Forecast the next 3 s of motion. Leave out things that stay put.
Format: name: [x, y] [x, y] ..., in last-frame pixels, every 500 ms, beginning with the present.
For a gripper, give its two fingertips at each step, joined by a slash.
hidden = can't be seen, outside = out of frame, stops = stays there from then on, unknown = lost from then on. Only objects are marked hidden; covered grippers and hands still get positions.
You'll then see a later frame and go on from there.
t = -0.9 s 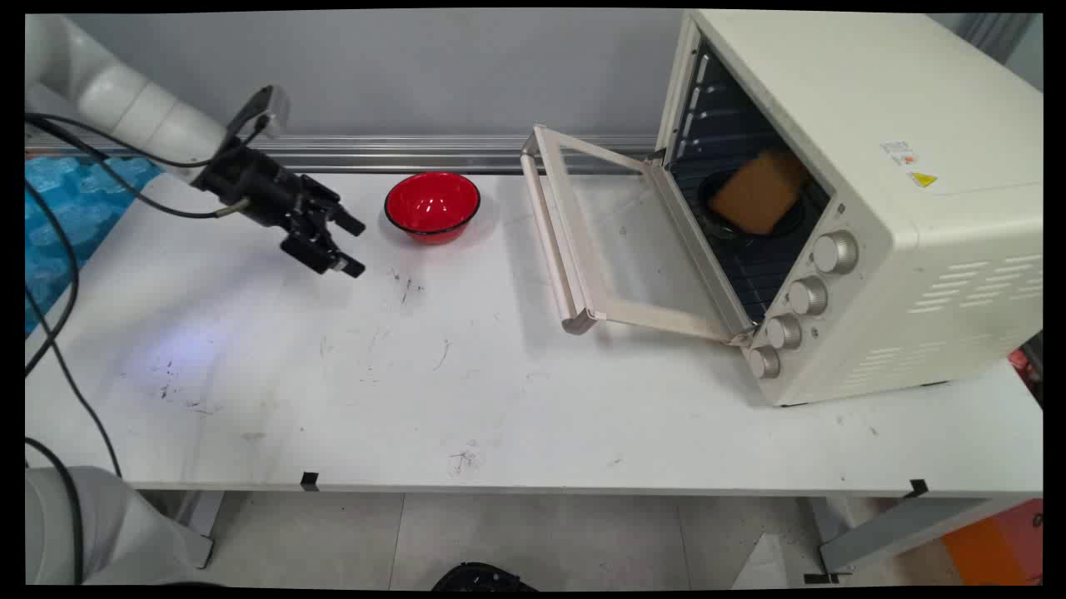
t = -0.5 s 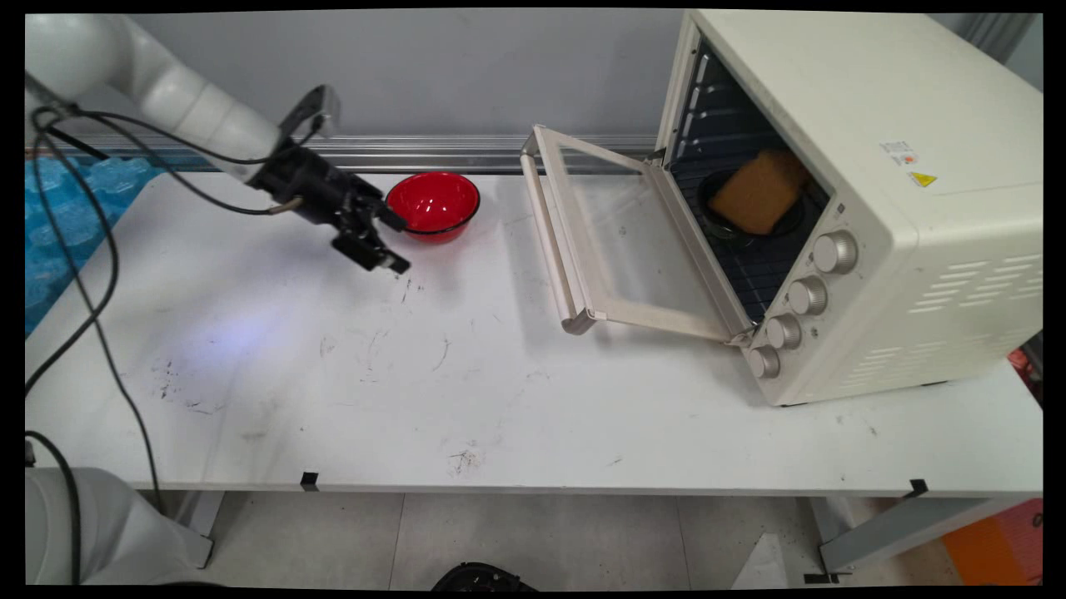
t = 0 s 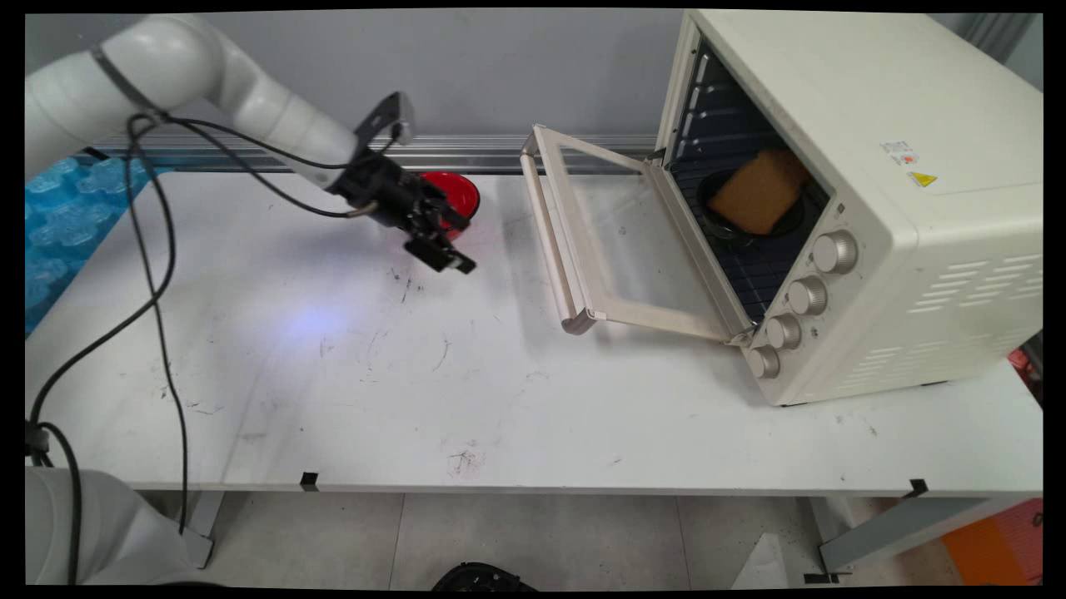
oven door with glass window: [626, 236] [626, 236] [627, 236] [629, 234] [646, 222] [677, 202] [707, 182]
black robot gripper: [471, 268]/[466, 225] [517, 270]/[513, 238] [547, 270]/[545, 259] [565, 263]/[563, 254] [586, 239]/[585, 231] [611, 200]/[612, 192] [636, 162]/[638, 153]

